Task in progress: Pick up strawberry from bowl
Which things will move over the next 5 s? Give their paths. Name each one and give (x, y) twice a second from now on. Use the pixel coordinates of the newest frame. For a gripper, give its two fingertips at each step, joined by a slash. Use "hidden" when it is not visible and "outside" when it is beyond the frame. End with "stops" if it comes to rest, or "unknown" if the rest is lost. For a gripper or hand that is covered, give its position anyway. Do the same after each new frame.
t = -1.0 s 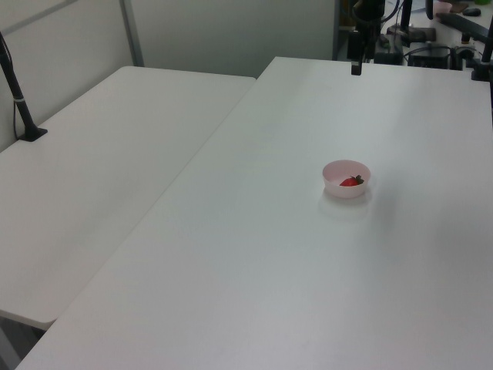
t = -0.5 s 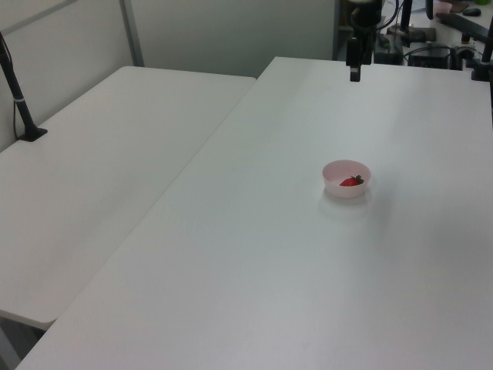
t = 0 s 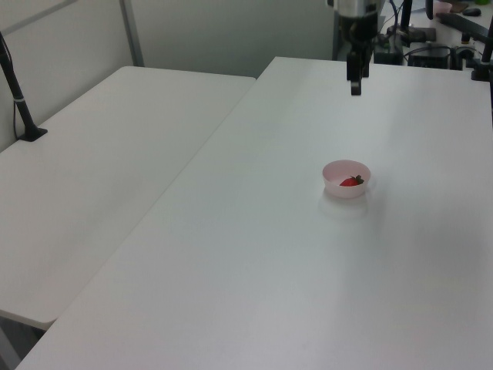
gripper: (364, 79)/(357, 95) (358, 118)/(355, 136) (343, 155)/(344, 174) (342, 165)/(345, 184) (346, 177)/(351, 194) (347, 180)/(351, 192) (344, 166)/(347, 179) (343, 151)/(347, 162) (349, 165)/(355, 177) (346, 172)/(353, 184) (346, 175)/(352, 184)

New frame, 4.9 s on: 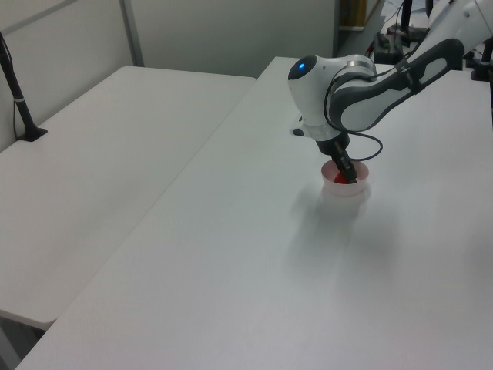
red strawberry: (344, 178) (342, 177) (341, 177) (338, 179) (337, 180) (334, 182) (335, 181) (335, 180) (334, 170) (337, 145) (339, 131)
gripper: (346, 174)/(353, 185) (345, 174)/(350, 183) (341, 155)/(345, 162) (343, 142)/(350, 154) (334, 161)/(335, 178) (336, 167)/(328, 184) (343, 173)/(337, 186) (341, 179)/(335, 189) (342, 174)/(337, 184) (344, 134)/(340, 142) (345, 131)/(339, 140)

